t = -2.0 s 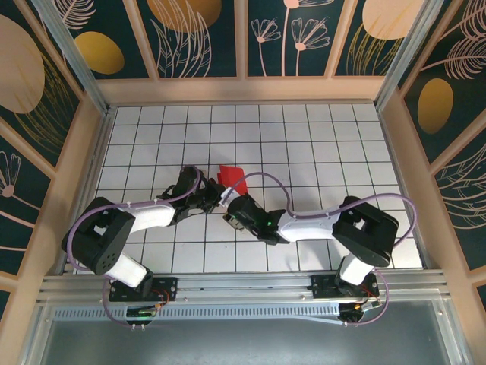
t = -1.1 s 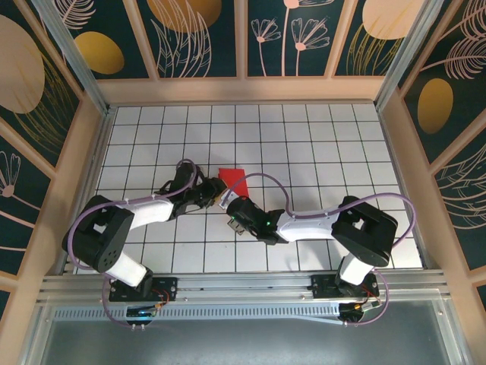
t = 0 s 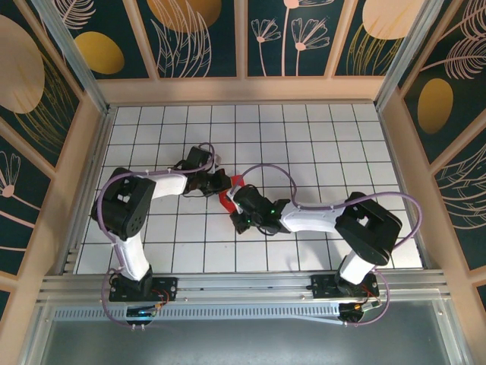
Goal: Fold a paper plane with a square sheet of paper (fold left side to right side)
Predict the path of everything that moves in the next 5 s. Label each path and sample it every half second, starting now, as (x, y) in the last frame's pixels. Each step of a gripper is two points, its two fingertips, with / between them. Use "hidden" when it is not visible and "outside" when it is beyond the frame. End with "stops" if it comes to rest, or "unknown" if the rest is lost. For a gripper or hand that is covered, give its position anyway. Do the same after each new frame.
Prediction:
robot's left gripper: (231, 186)/(231, 186) (232, 187)/(232, 187) (232, 187)/(232, 187) (232, 187)/(232, 187) (233, 187)/(233, 187) (233, 187)/(233, 187) (233, 187)/(233, 187) (233, 187)/(233, 187) (227, 179)/(230, 178) (220, 193)/(220, 193) (234, 203)/(234, 203)
robot's right gripper: (234, 216)/(234, 216) (233, 221)/(233, 221) (236, 216)/(236, 216) (241, 214)/(241, 214) (242, 209)/(242, 209) stops

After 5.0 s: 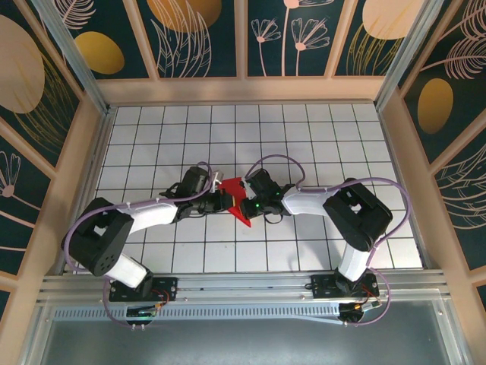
robot's right gripper: (243, 210)/(243, 210) (242, 211)/(242, 211) (241, 211)/(241, 211) (241, 210)/(241, 210) (242, 204)/(250, 202) (242, 215)/(242, 215) (239, 221)/(239, 221) (242, 224)/(242, 224) (243, 225)/(243, 225) (248, 229)/(248, 229) (240, 217)/(240, 217)

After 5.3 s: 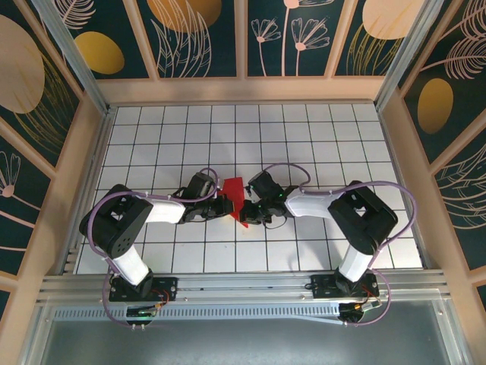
robot's left gripper: (233, 209)/(233, 209) (232, 207)/(232, 207) (231, 209)/(231, 209) (234, 212)/(234, 212) (235, 213)/(235, 213) (235, 213)/(235, 213) (229, 207)/(229, 207) (211, 195)/(211, 195) (224, 198)/(224, 198) (227, 205)/(227, 205) (226, 206)/(226, 206)

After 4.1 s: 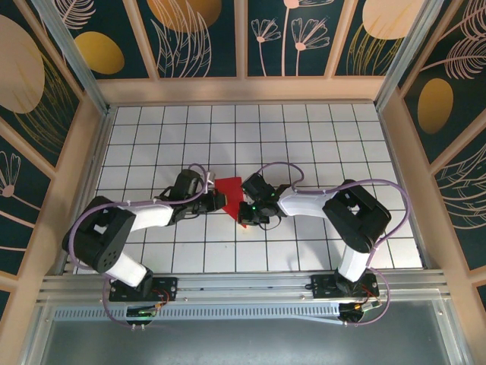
robot's left gripper: (226, 200)/(226, 200) (226, 206)/(226, 206) (226, 206)/(226, 206) (226, 206)/(226, 206) (226, 206)/(226, 206) (226, 206)/(226, 206) (225, 197)/(228, 196) (201, 171)/(211, 168) (196, 198)/(205, 191) (197, 196)/(206, 189) (199, 194)/(208, 187)
robot's right gripper: (242, 223)/(242, 223) (242, 222)/(242, 222) (240, 219)/(240, 219) (231, 217)/(231, 217) (231, 217)/(231, 217) (238, 225)/(238, 225) (246, 224)/(254, 224) (249, 184)/(266, 183) (241, 198)/(253, 195) (236, 203)/(244, 200) (239, 199)/(239, 199)

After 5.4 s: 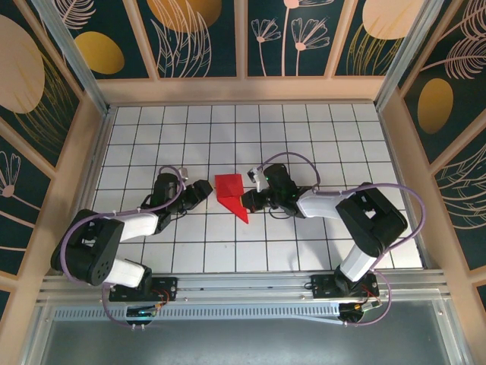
red folded paper: (232, 195) (232, 195) (233, 195) (234, 194) (235, 193) (236, 192) (236, 192) (236, 193) (236, 196) (235, 200) (233, 204)
robot's left gripper: (204, 194)/(212, 187) (210, 195)/(217, 188) (219, 190)/(223, 187) (228, 189)/(228, 189) (227, 185)/(227, 185) (227, 185)/(227, 185) (227, 185)/(227, 185) (227, 185)/(227, 185) (219, 184)/(225, 179) (193, 180)/(201, 174) (201, 194)/(208, 189)
robot's right gripper: (241, 201)/(241, 201) (241, 200)/(241, 200) (244, 201)/(244, 201) (250, 194)/(258, 192) (242, 206)/(256, 203) (239, 214)/(250, 209) (243, 211)/(251, 207) (245, 209)/(249, 208) (249, 211)/(249, 211) (248, 214)/(248, 214) (243, 218)/(243, 218)

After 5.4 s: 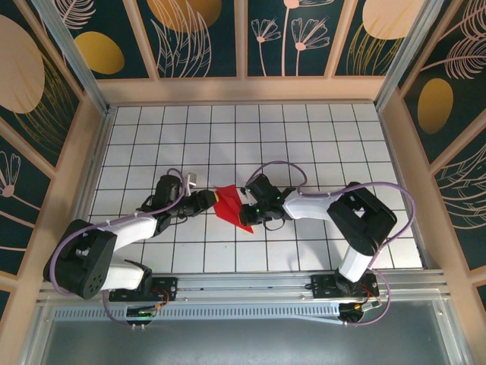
robot's left gripper: (211, 202)/(217, 198) (217, 209)/(223, 205) (223, 207)/(229, 203) (223, 207)/(229, 203) (224, 204)/(230, 201) stops
robot's right gripper: (242, 220)/(242, 220) (240, 220)/(240, 220) (239, 221)/(239, 221) (239, 223)/(239, 223) (237, 223)/(237, 223) (237, 224)/(237, 224) (235, 223)/(236, 223) (237, 216)/(243, 216) (235, 210)/(241, 211) (233, 207)/(236, 208) (237, 209)/(237, 209)

